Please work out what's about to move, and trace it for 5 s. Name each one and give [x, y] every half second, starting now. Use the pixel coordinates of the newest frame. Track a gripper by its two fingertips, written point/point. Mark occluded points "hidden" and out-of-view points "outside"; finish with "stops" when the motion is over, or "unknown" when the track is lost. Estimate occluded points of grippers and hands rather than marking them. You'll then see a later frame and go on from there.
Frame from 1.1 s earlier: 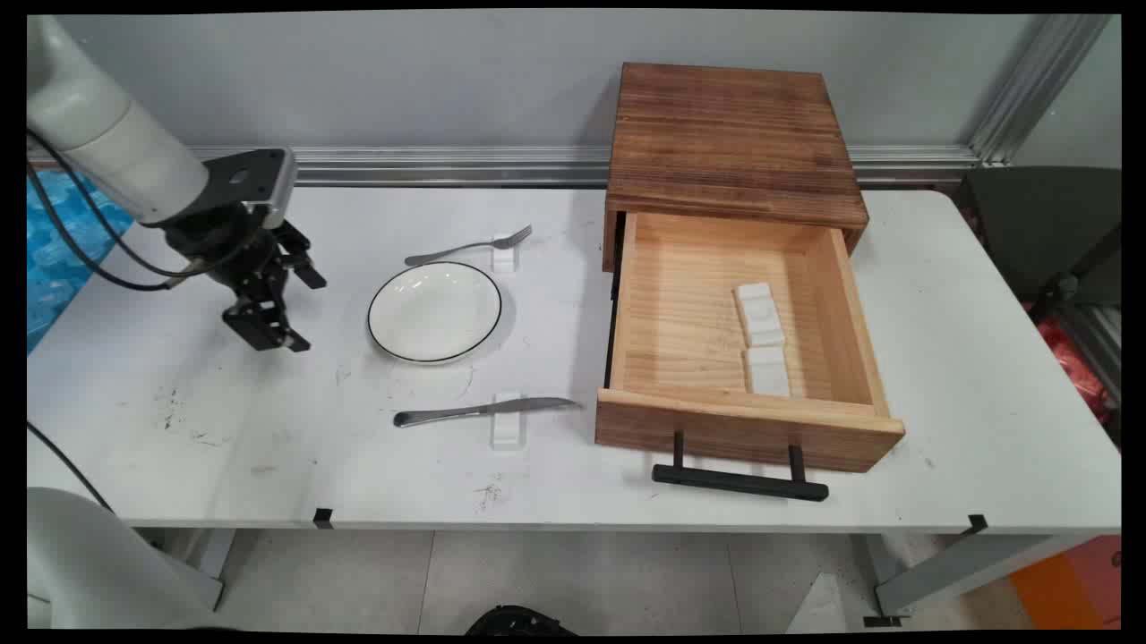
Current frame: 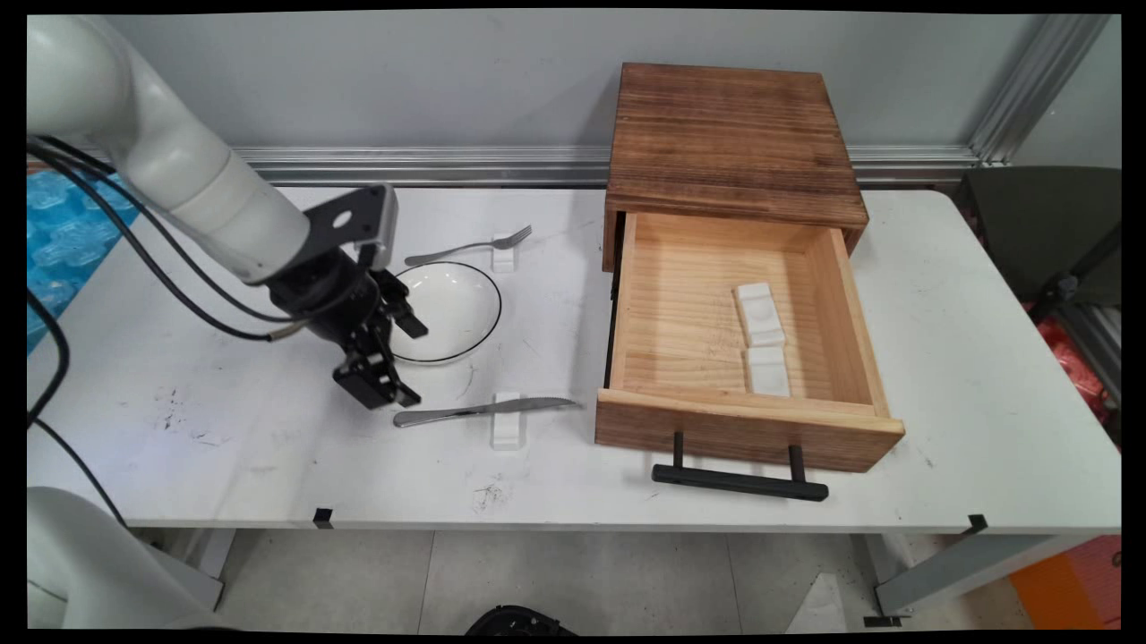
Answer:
silver table knife: [489, 410] [489, 410] [489, 410] [489, 410] [489, 410] [489, 413] [490, 416] [491, 415] [489, 403] [483, 383] [469, 356]
black robot gripper: [415, 401]/[424, 333] [435, 426]/[442, 356] [446, 444]/[453, 374] [448, 450]/[455, 379] [451, 451]/[456, 381] [456, 443]/[461, 393] [462, 435]/[466, 407] [466, 427]/[469, 414] [466, 416]/[469, 403] [460, 395]/[464, 383] [444, 368]/[448, 356]

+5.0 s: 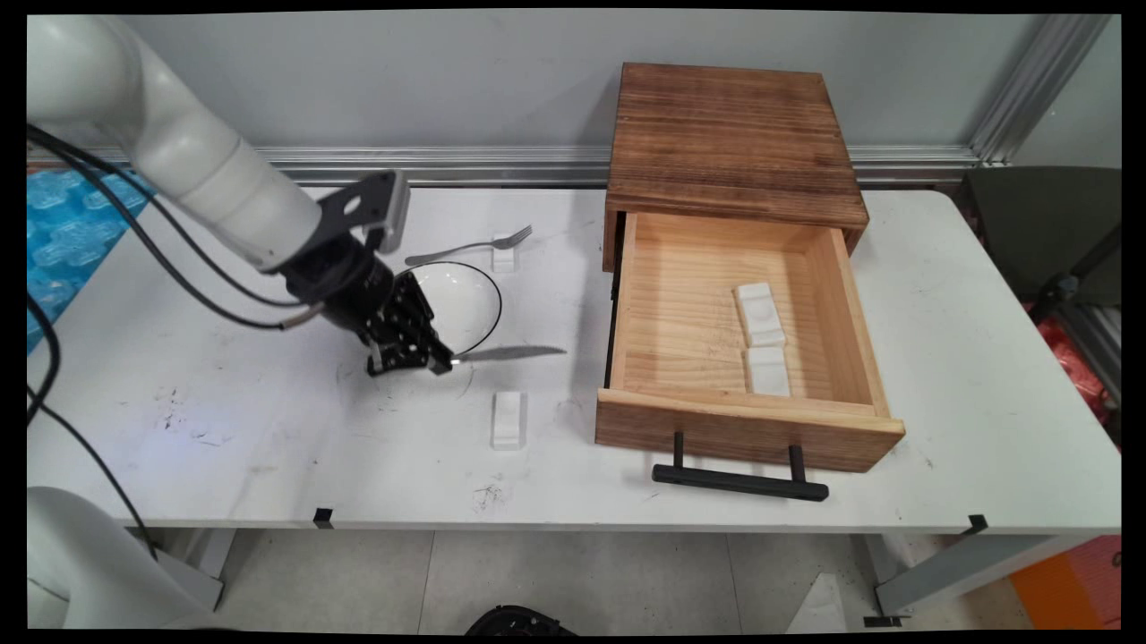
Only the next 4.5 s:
silver table knife: [469, 356] [494, 312] [570, 278] [652, 264] [720, 277] [748, 307] [762, 336] [764, 350] [764, 359] [759, 366]
black robot gripper: [444, 368]/[448, 356] [468, 327]/[471, 312] [539, 294]/[543, 279] [618, 281]/[621, 265] [688, 294]/[690, 279] [720, 322]/[722, 308] [735, 349]/[737, 336] [739, 362]/[741, 349] [740, 371]/[741, 358] [734, 379]/[736, 366]

